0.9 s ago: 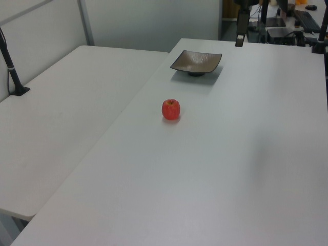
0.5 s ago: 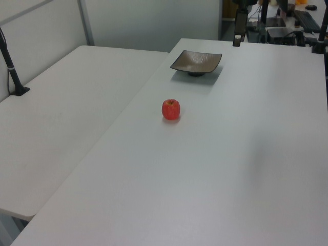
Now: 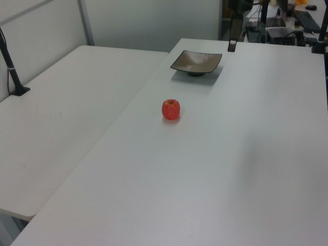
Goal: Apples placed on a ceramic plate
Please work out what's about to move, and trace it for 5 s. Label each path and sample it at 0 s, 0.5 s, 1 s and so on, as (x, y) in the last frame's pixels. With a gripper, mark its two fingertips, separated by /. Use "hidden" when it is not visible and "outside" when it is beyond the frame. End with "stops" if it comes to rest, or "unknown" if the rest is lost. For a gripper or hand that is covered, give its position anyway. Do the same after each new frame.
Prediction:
red apple: (171, 110) (171, 110) (171, 110) (171, 110) (171, 110) (171, 110) (171, 110) (170, 109) (169, 107) (172, 75) (183, 55)
gripper: (231, 43)/(230, 52) (215, 54)/(214, 64) (195, 54)/(190, 63) (182, 69)/(176, 79) (176, 81)/(169, 93) (173, 93)/(166, 105) (173, 99)/(166, 112) (172, 102)/(167, 114) (171, 101)/(166, 112) (174, 69)/(167, 79) (185, 48)/(178, 56)

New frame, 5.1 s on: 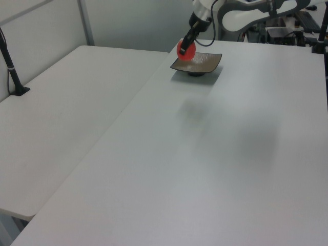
red apple: (186, 50) (201, 38) (199, 46) (196, 57) (195, 62) stops
gripper: (189, 44)/(182, 53) (205, 31)/(199, 39) (201, 43)/(195, 51) (198, 53)/(192, 61) (197, 58)/(191, 66) (198, 54)/(191, 65) (200, 29)/(191, 38) (226, 12)/(213, 18) (251, 19)/(240, 26) (249, 33)/(241, 41) (242, 35)/(239, 44)

